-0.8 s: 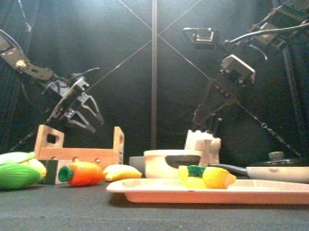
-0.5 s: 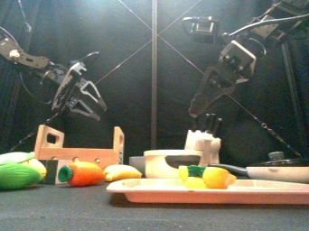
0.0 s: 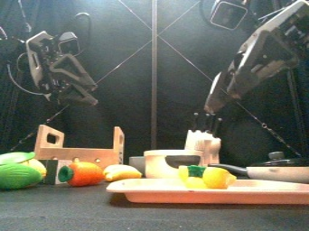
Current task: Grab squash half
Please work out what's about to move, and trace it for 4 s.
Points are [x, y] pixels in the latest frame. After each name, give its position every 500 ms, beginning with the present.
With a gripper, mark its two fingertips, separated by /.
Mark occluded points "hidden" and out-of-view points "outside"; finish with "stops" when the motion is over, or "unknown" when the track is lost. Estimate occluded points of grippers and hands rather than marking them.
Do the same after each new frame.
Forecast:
yellow toy squash half: [207, 178] [207, 178] [207, 178] [207, 178] [207, 178] [205, 178] [194, 173] [197, 173] [199, 174]
left gripper: [97, 103]/[97, 87] [91, 114]/[85, 95] [91, 117]/[85, 99] [90, 120]/[85, 102] [90, 122]/[85, 105] stops
right gripper: [207, 111]/[231, 98] [202, 155]/[230, 156] [200, 160]/[230, 161] [198, 165]/[230, 167] [197, 172]/[234, 180] [197, 177]/[228, 190] [195, 169]/[211, 179] [192, 166]/[210, 173] [191, 164]/[209, 169]

